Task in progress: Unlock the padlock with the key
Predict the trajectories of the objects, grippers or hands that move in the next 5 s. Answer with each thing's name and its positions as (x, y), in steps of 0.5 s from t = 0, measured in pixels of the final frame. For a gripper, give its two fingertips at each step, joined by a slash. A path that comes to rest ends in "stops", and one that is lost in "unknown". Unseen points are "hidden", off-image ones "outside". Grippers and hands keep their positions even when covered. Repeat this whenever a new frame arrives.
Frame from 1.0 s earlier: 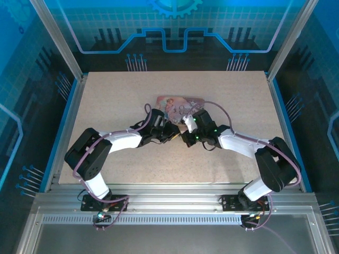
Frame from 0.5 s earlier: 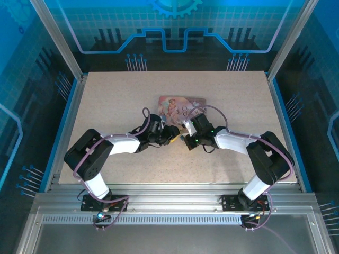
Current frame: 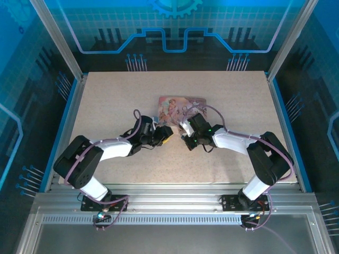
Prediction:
small blue padlock: (183, 137) hidden hidden (175, 137) (174, 137) (173, 136) (171, 135) (172, 136) (172, 139) (167, 148) (161, 156)
robot's left gripper: (169, 137)/(173, 133) (161, 133)/(166, 129) (157, 131)/(162, 127) (156, 132)/(161, 128) (156, 133)/(161, 128) (156, 133)/(161, 129) (156, 135)/(162, 131) (156, 135)/(162, 131) (156, 135)/(162, 131) (154, 134)/(160, 130) (143, 136)/(149, 130)
robot's right gripper: (187, 140)/(187, 140) (181, 141)/(181, 141) (181, 141)/(181, 141) (181, 140)/(182, 139) (180, 138)/(180, 137) (177, 136)/(177, 136) (175, 135)/(175, 135) (173, 135)/(173, 135) (174, 136)/(175, 135) (167, 146)/(167, 146) (159, 152)/(160, 152)

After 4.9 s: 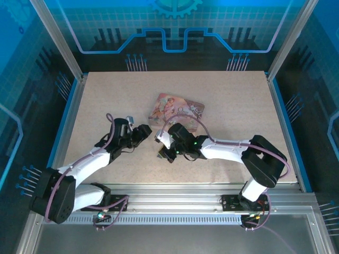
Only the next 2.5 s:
robot's left gripper: (144, 136)/(151, 130) (142, 136)/(148, 130) (141, 137)/(148, 130) (128, 135)/(142, 127) (106, 122)/(125, 117) (106, 120)/(124, 118)
robot's right gripper: (160, 152)/(160, 152) (169, 154)/(170, 152) (180, 144)/(186, 139) (198, 133)/(215, 128) (225, 118)/(245, 119) (226, 120)/(245, 120)

